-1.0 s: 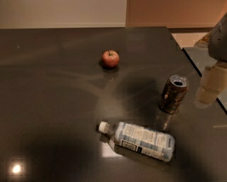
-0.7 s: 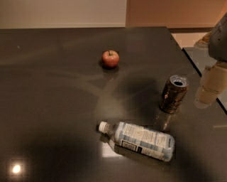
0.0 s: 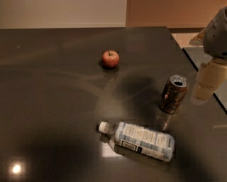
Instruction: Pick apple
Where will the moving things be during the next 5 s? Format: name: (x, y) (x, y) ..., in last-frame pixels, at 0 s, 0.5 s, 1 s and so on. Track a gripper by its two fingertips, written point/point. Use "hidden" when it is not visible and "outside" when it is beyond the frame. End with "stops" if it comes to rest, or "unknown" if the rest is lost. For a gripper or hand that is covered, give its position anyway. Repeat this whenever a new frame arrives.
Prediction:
robot gripper: (197, 102)/(191, 43) (178, 89)/(173, 35) (157, 77)/(155, 30) (141, 72)/(145, 30) (129, 67)/(138, 32) (120, 65)/(130, 35) (114, 67)/(122, 40) (109, 68)/(116, 43) (106, 69)/(112, 45) (107, 67)/(111, 50) (106, 66)/(110, 52)

